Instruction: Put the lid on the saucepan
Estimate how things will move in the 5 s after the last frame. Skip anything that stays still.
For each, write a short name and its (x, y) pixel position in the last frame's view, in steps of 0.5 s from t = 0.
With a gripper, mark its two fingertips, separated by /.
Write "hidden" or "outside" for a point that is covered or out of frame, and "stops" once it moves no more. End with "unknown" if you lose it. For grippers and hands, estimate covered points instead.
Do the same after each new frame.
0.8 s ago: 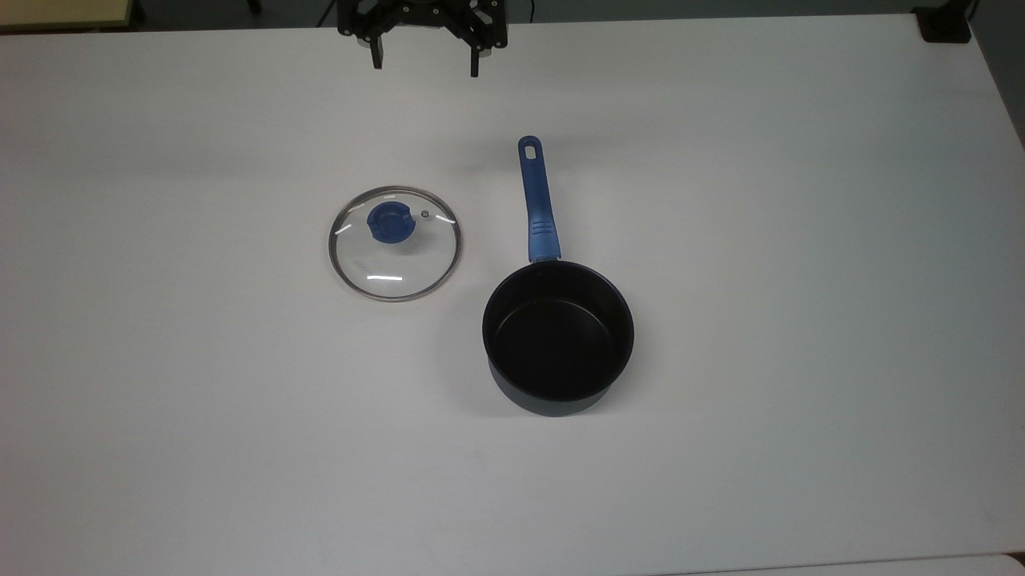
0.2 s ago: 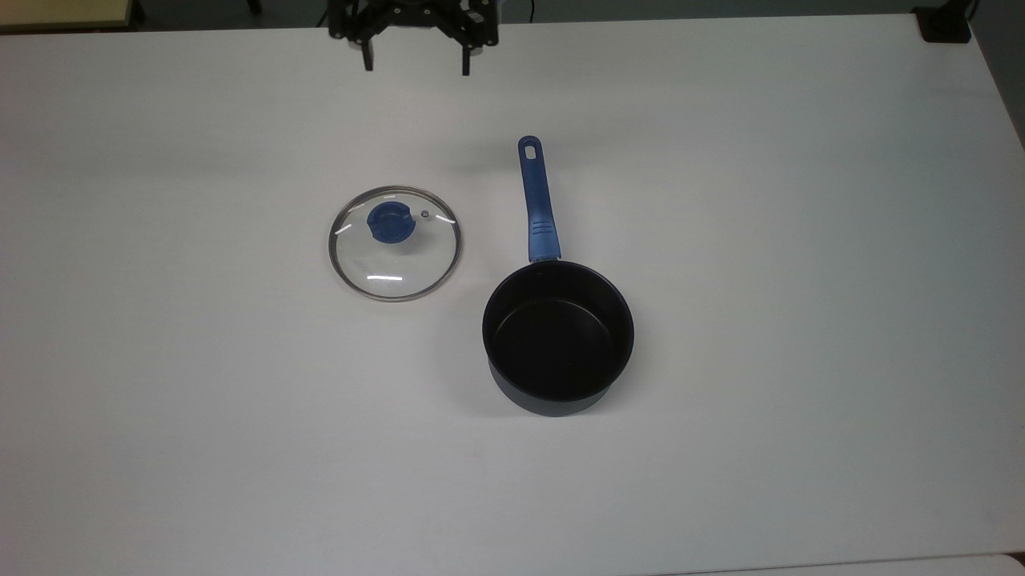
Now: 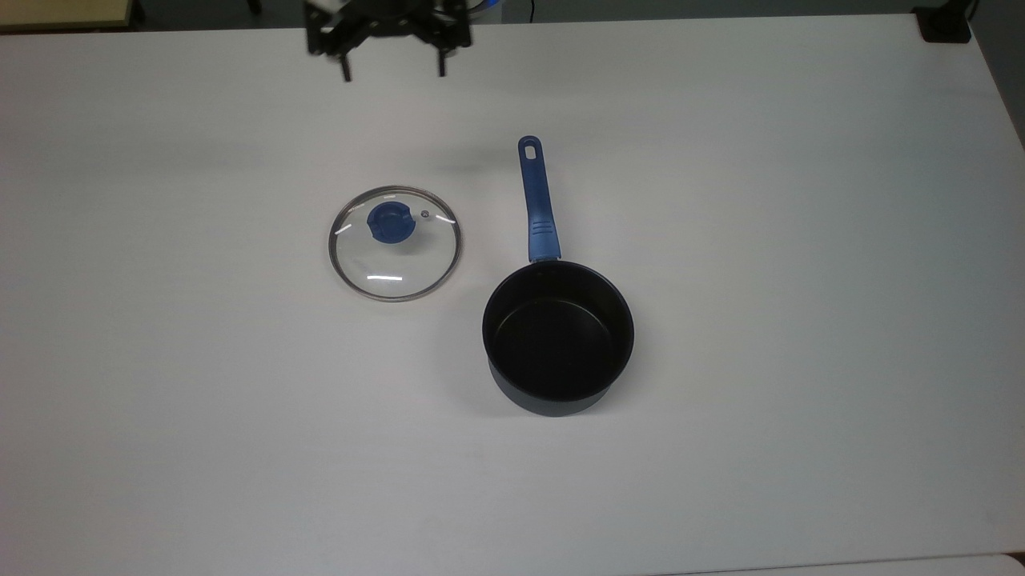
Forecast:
glass lid with blue knob: (396, 242) (396, 242) (396, 242) (393, 244) (398, 255) (461, 275) (553, 320) stops
gripper: (350, 77)/(435, 72) (319, 164)/(390, 145) (348, 231)/(412, 210) (364, 240)/(409, 225) (353, 242)/(400, 231) (441, 257)/(493, 247) (531, 306)/(583, 296) (530, 312)/(581, 302) (536, 314)/(585, 304) (514, 305)/(590, 290) (448, 157)/(535, 159)

